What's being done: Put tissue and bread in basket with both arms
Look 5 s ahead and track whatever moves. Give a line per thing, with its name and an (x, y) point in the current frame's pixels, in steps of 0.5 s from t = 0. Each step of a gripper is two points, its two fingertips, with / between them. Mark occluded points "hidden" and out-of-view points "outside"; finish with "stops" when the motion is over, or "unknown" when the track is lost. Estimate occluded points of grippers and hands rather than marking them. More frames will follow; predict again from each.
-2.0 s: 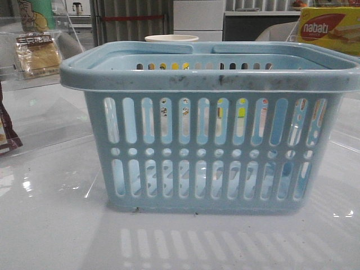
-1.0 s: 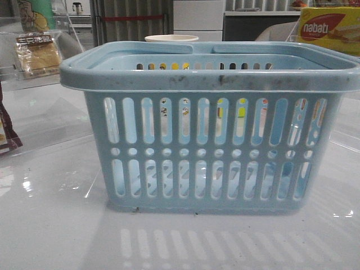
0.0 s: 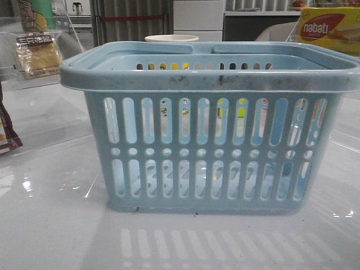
black tissue pack: hidden hidden hidden hidden hidden hidden hidden hidden hidden (242, 51) (259, 176)
right gripper: outside outside outside outside outside outside outside outside outside (232, 38)/(265, 38) (242, 5)/(287, 7)

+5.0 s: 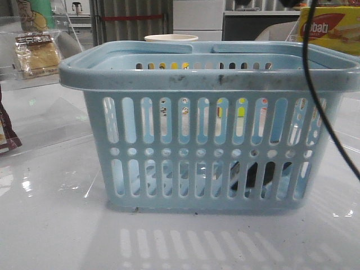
bread in clear wrapper: (37, 55) (37, 55) (37, 55) (37, 55) (37, 55) (39, 51) (46, 10) (134, 2) (173, 52) (163, 143) (161, 147)
left gripper: outside outside (18, 34)/(0, 33) (32, 40)/(0, 40) (36, 58)/(7, 61) (27, 54)/(12, 57) (12, 6)/(3, 10) outside (159, 31)/(146, 31) (168, 37)/(141, 35) outside

